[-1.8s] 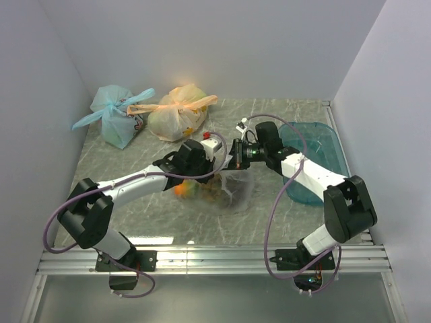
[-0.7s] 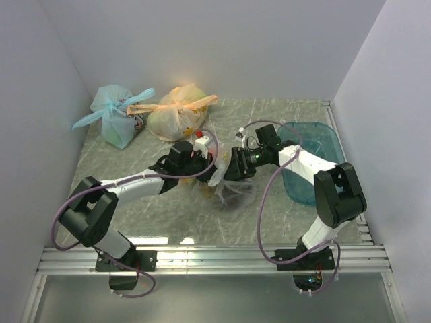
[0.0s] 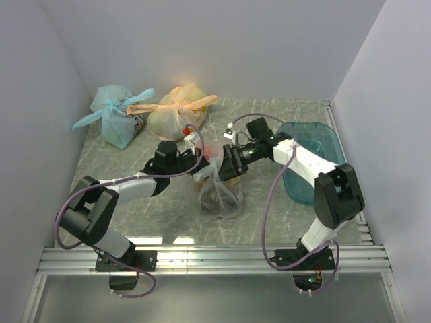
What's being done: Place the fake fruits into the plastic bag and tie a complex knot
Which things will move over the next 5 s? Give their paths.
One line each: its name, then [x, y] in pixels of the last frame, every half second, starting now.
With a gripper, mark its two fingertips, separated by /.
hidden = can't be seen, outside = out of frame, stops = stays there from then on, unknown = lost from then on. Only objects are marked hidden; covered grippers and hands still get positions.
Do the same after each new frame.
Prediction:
robot's left gripper: [221, 172]/[221, 172] [221, 174]/[221, 174] [223, 174]/[223, 174] [226, 169]/[226, 169] [227, 170]/[227, 170] [229, 173]/[229, 173] [229, 173]/[229, 173] [229, 173]/[229, 173] [229, 174]/[229, 174] [195, 159]/[199, 167] [198, 177]/[201, 190]
robot's right gripper: [216, 180]/[222, 179] [230, 155]/[232, 155] [227, 162]/[229, 162] [210, 173]/[216, 174] [205, 168]/[210, 170] [219, 168]/[225, 168] [233, 164]/[236, 164] [228, 170]/[231, 170] [228, 171]/[228, 171] [230, 168]/[230, 168] [230, 166]/[230, 166]

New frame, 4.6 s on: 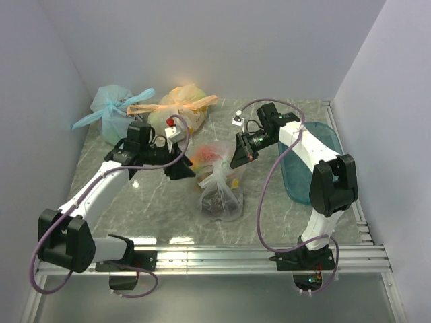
clear plastic bag of fake fruit: [219, 180] [219, 180] [221, 179] [222, 178] [223, 178] [230, 176] [233, 176] [230, 174] [212, 169] [202, 167] [201, 167]
robot's left gripper: [192, 164]/[195, 174] [200, 176]/[203, 188] [198, 175]/[198, 175] [176, 178]/[176, 178] [147, 180]/[147, 180] [176, 160]/[181, 172] [207, 160]/[208, 177] [208, 167]/[208, 167] [168, 160]/[168, 160] [162, 165]/[166, 174] [158, 151]/[167, 166]
robot's right gripper: [230, 168]/[230, 168] [230, 166]/[230, 166] [233, 160]/[233, 160] [244, 158]/[244, 158] [270, 158]/[270, 158] [261, 164]/[261, 164] [262, 164]/[262, 164] [263, 161]/[263, 161] [264, 159]/[264, 159] [258, 164]/[265, 159] [232, 152]/[236, 136]

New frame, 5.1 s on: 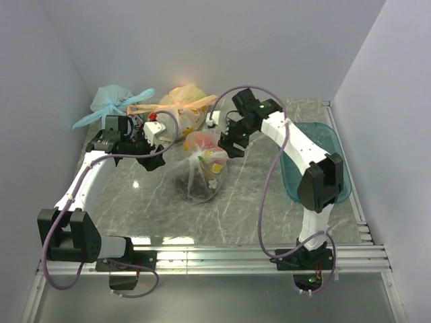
clear plastic bag of fake fruit: [201, 167] [201, 167] [200, 166] [198, 162] [196, 160] [202, 165] [205, 164] [215, 128] [222, 120] stops
robot's left gripper: [155, 149]/[165, 163] [156, 155]/[166, 172] [170, 165]/[171, 166] [163, 156]/[163, 156] [155, 157]/[155, 157] [154, 163]/[154, 163] [156, 161]/[156, 161] [172, 120]/[172, 120] [166, 119]/[184, 116] [143, 104]/[164, 102] [139, 158]/[161, 161]
robot's right gripper: [230, 158]/[232, 142] [231, 157]/[231, 157] [230, 159]/[230, 159] [231, 153]/[231, 153] [241, 154]/[241, 154] [245, 163]/[245, 163] [247, 162]/[247, 162] [258, 127]/[258, 127] [267, 129]/[281, 128] [264, 119]/[282, 115] [245, 180]/[260, 173]

